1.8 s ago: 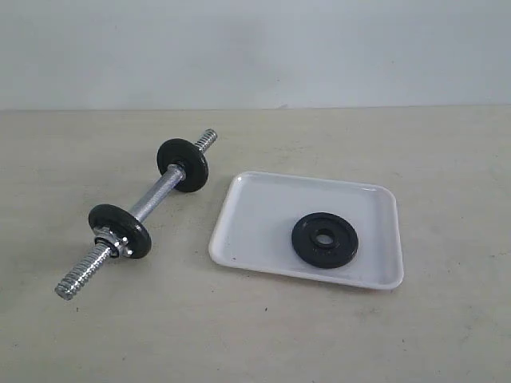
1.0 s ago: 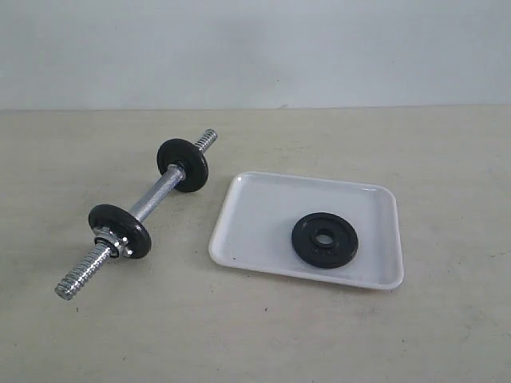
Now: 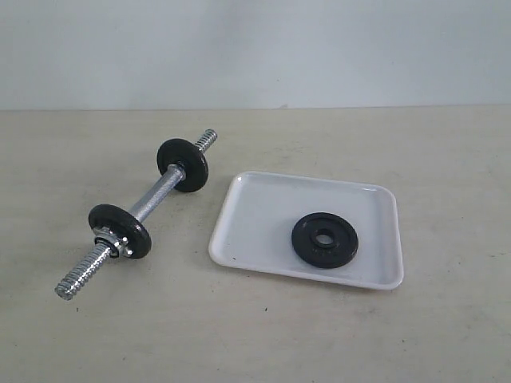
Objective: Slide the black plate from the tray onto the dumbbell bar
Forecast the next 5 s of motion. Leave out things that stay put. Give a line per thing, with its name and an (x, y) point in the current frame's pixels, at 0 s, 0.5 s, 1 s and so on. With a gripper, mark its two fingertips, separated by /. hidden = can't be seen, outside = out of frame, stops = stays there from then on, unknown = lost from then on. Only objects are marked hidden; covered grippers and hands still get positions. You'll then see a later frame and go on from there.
robot's left gripper: outside outside (63, 213)/(65, 216) (47, 145)/(49, 148) (43, 45)/(46, 47) (99, 133)/(102, 134) (158, 151)/(160, 152) (156, 167)/(169, 172) (150, 173)/(185, 183) (155, 195)/(190, 207) (158, 183)/(191, 194)
robot's right gripper: outside outside outside outside outside (380, 162)/(380, 162) (347, 196)/(364, 177) (340, 201)/(361, 180) (339, 200)/(361, 180) (338, 196)/(360, 178) (338, 195)/(360, 177)

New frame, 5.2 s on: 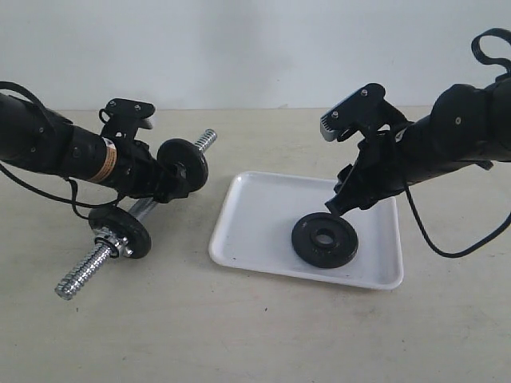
chrome dumbbell bar with black plates: (144, 207) (146, 207) (140, 205) (137, 208) (124, 212) (130, 202) (135, 200) (131, 199) (126, 200) (124, 198) (123, 196)
robot's left gripper: (160, 183)/(192, 194) (164, 192)/(194, 202) (169, 194)/(187, 201) (166, 202)/(178, 207) (155, 199)/(168, 204) (157, 185)/(170, 191) (167, 182)/(179, 189) (160, 180)/(170, 191) (153, 189)/(163, 202) (151, 178)/(161, 190) (151, 177)/(161, 189)
robot's right gripper: (338, 195)/(360, 177) (337, 195)/(360, 177) (337, 195)/(360, 177) (337, 195)/(360, 177) (338, 195)/(360, 177) (338, 201)/(360, 183) (335, 199)/(357, 181) (335, 201)/(358, 183) (314, 201)/(367, 179) (308, 260)/(363, 248) (310, 259)/(363, 245)

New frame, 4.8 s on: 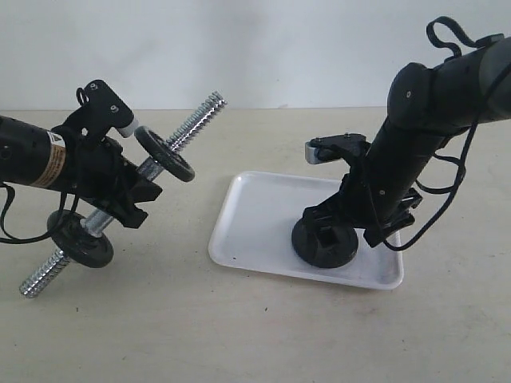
robot's right gripper: (310, 260)/(364, 245) (304, 239)/(343, 221) (315, 240)/(342, 215) (302, 243)/(346, 200) (297, 239)/(343, 195) (295, 252)/(340, 209) (293, 249)/(337, 205) (295, 251)/(340, 208) (298, 266)/(344, 224) (297, 265)/(345, 225) (298, 265)/(347, 226)

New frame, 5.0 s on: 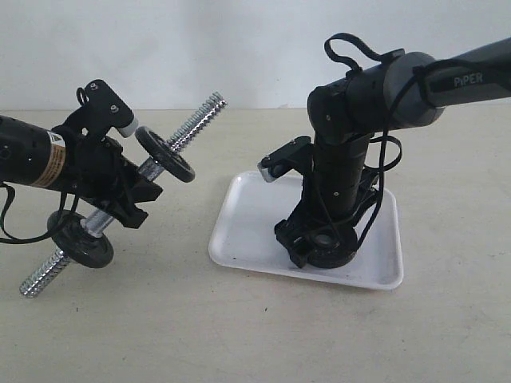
black weight plate: (324, 240) (324, 241) (324, 241) (324, 241) (321, 239) (320, 229) (337, 195) (335, 158) (299, 163) (262, 141) (241, 124)
robot's left gripper: (152, 178)/(162, 190) (152, 178)/(162, 190) (152, 178)/(162, 190) (152, 178)/(162, 190) (152, 178)/(162, 190) (152, 178)/(162, 190) (152, 178)/(162, 190) (152, 187)/(160, 201) (153, 186)/(159, 203) (142, 180)/(145, 198) (144, 181)/(148, 198)
robot's right gripper: (298, 265)/(347, 226) (303, 263)/(346, 229) (303, 263)/(346, 230) (303, 266)/(346, 233) (301, 272)/(343, 239) (294, 256)/(337, 223) (306, 220)/(349, 184) (307, 173)/(355, 149) (274, 174)/(316, 153) (223, 141)/(263, 131) (215, 127)/(256, 120)

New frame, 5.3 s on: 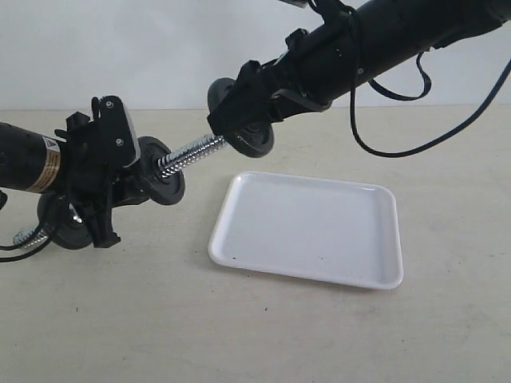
black weight plate: (241, 117) (234, 126) (258, 111) (251, 128) (249, 131) (249, 129) (246, 125) (250, 128) (246, 133) (243, 138) (225, 143)
chrome dumbbell bar with black plates: (117, 193) (121, 199) (121, 199) (123, 201) (128, 204) (129, 204) (130, 205) (131, 205) (133, 206) (134, 207) (140, 203)
robot's left gripper: (143, 180)/(148, 197) (149, 183)/(155, 200) (150, 184)/(156, 200) (151, 184)/(157, 201) (161, 189)/(166, 205) (161, 189)/(167, 205) (162, 190)/(168, 206) (163, 190)/(168, 206) (163, 191)/(169, 208) (167, 188)/(173, 204) (174, 183)/(181, 199)
robot's right gripper: (215, 121)/(257, 114) (210, 127)/(248, 125) (237, 109)/(270, 113) (231, 126)/(259, 132) (231, 128)/(259, 132) (230, 128)/(258, 132) (227, 121)/(254, 128) (230, 125)/(258, 129) (228, 136)/(255, 145) (225, 132)/(251, 144) (204, 139)/(235, 147)

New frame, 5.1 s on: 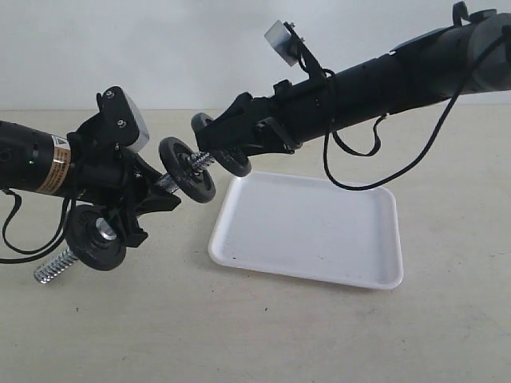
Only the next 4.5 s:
black weight plate: (221, 144) (210, 148) (208, 146) (208, 145) (208, 146) (208, 146) (203, 147) (186, 151) (161, 139) (150, 141)
chrome dumbbell bar with black plates: (141, 203) (142, 201) (144, 201) (145, 200) (145, 200) (145, 200) (143, 200) (135, 199) (122, 201) (122, 211)
robot's left gripper: (174, 183)/(181, 198) (174, 180)/(181, 195) (174, 177)/(182, 191) (175, 177)/(184, 191) (176, 177)/(184, 191) (176, 177)/(184, 191) (174, 177)/(182, 190) (165, 175)/(174, 187) (139, 171)/(153, 178) (142, 182)/(157, 183)
robot's right gripper: (200, 141)/(232, 148) (187, 145)/(222, 150) (185, 143)/(221, 149) (185, 143)/(221, 149) (185, 145)/(221, 149) (185, 144)/(222, 149) (181, 143)/(224, 150) (182, 141)/(227, 150) (199, 168)/(223, 171) (233, 212)/(233, 212)

